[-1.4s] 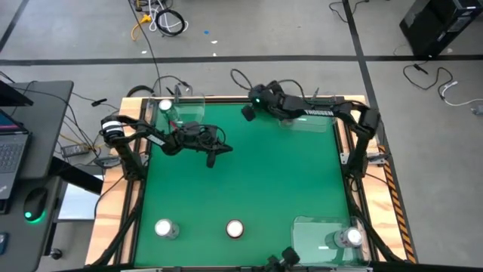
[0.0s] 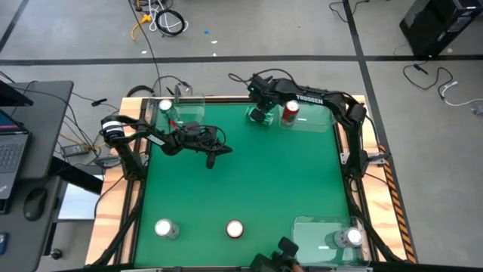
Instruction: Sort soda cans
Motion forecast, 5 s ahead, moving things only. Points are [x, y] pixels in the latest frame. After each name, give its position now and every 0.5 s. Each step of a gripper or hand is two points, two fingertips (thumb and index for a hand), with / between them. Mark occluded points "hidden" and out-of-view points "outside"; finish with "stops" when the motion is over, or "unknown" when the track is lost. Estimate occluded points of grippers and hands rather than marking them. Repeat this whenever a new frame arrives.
green soda can: [260, 116] [260, 116] [260, 117] [260, 118] [263, 123] [265, 135] [262, 139] [255, 127] [248, 124] [246, 138] [244, 144]
human hand: [291, 270]/[293, 264] [289, 269]/[290, 261] [288, 268]/[288, 257] [286, 267]/[285, 254] [285, 270]/[286, 262] outside outside outside outside outside outside
robot's left gripper: [233, 150]/[233, 150] [233, 151]/[233, 151] [232, 152]/[232, 152] [232, 153]/[232, 153] [232, 154]/[232, 154] [232, 155]/[232, 155] [232, 155]/[232, 156] [232, 148]/[232, 148] [229, 140]/[229, 140] stops
robot's right gripper: [262, 107]/[263, 105] [255, 114]/[257, 110] [251, 118]/[255, 106] [253, 123]/[257, 112] [257, 132]/[260, 121] [256, 144]/[258, 132] [256, 151]/[257, 139] [248, 136]/[250, 123] [238, 127]/[242, 113] [239, 141]/[245, 129] [234, 148]/[240, 136]

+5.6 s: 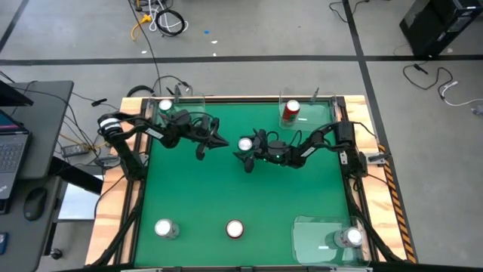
green soda can: [244, 147] [244, 149] [244, 150] [244, 150] [244, 150] [244, 150] [243, 150] [238, 151] [231, 145] [218, 121] [197, 102]
robot's left gripper: [229, 144]/[229, 145] [233, 148]/[230, 155] [234, 143]/[228, 157] [234, 142]/[230, 157] [233, 147]/[231, 161] [238, 146]/[236, 160] [243, 147]/[240, 160] [245, 150]/[242, 163] [244, 148]/[241, 159] [233, 120]/[234, 133] [194, 92]/[205, 99]
robot's right gripper: [233, 152]/[240, 138] [233, 154]/[239, 141] [233, 155]/[239, 141] [236, 153]/[241, 138] [247, 159]/[251, 146] [256, 157]/[257, 152] [248, 156]/[248, 156] [246, 154]/[246, 153] stops

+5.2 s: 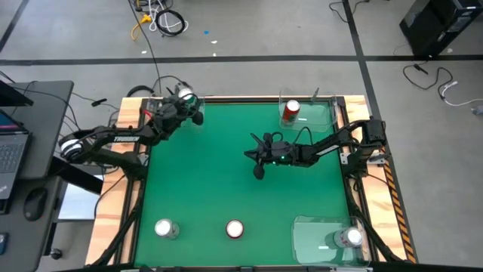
green soda can: [187, 97] [188, 101] [188, 104] [192, 113] stops
robot's left gripper: [188, 96]/[200, 101] [185, 99]/[197, 103] [188, 101]/[200, 105] [189, 101]/[201, 105] [194, 100]/[206, 105] [196, 100]/[208, 105] [192, 97]/[204, 103] [188, 95]/[200, 102] [189, 97]/[199, 106] [203, 124]/[204, 127] [206, 137]/[206, 138]
robot's right gripper: [244, 153]/[245, 152] [244, 152]/[244, 152] [244, 152]/[244, 152] [244, 152]/[244, 152] [244, 152]/[244, 152] [244, 152]/[244, 152] [244, 152]/[244, 152] [244, 153]/[244, 152] [243, 151]/[243, 150] [239, 173]/[239, 171] [240, 200]/[240, 188]

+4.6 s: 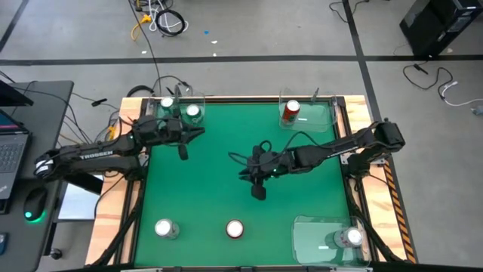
robot's left gripper: [205, 129]/[205, 131] [206, 137]/[206, 138] stops
robot's right gripper: [239, 178]/[240, 175] [240, 205]/[240, 191] [233, 224]/[236, 208] [233, 234]/[234, 214] [232, 238]/[233, 218] [234, 240]/[235, 221] [234, 241]/[235, 223] [238, 218]/[240, 202] [252, 161]/[261, 147] [296, 116]/[310, 109] [307, 105]/[321, 102]

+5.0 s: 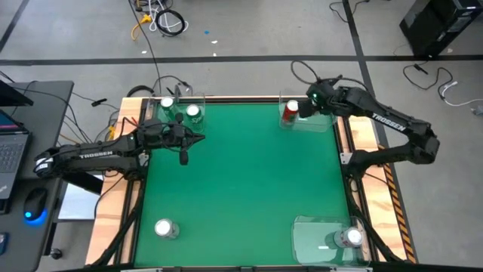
red soda can: [290, 113] [290, 113] [290, 113] [290, 113] [290, 113] [290, 113] [291, 112] [290, 113] hidden hidden [292, 131]
clear plastic bin: [306, 113] [306, 113] [306, 113] [306, 113] [306, 113] [306, 113] [306, 113] [305, 113] [302, 116] [304, 122] [304, 125]
robot's right gripper: [307, 105]/[321, 102] [305, 108]/[318, 106] [306, 112]/[320, 110] [305, 112]/[320, 110] [305, 105]/[320, 102] [283, 121]/[290, 116] [277, 123]/[283, 119] [278, 123]/[281, 121] [277, 133]/[277, 132] [289, 142]/[290, 141] [293, 143]/[297, 139]

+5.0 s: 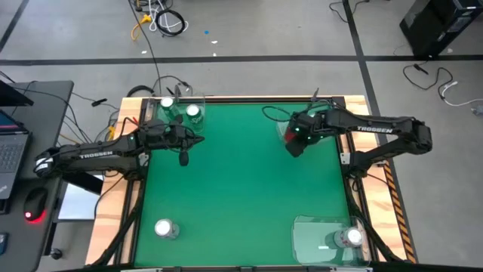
red soda can: hidden hidden [309, 124] [303, 116] [297, 114] hidden [298, 115] [307, 116] [308, 117] [294, 124] [291, 125]
clear plastic bin: [304, 125] [304, 125] [303, 125] [298, 120] [293, 119] [293, 119] [295, 119] [305, 121] [309, 122] [295, 127] [292, 128]
robot's right gripper: [296, 143]/[300, 139] [331, 141]/[331, 141] [338, 137]/[338, 137] [328, 118]/[328, 118] [301, 107]/[303, 107] [282, 138]/[286, 133] [284, 145]/[288, 140] [302, 145]/[302, 144] [306, 146]/[306, 145] [305, 154]/[305, 153] [306, 156]/[306, 149]

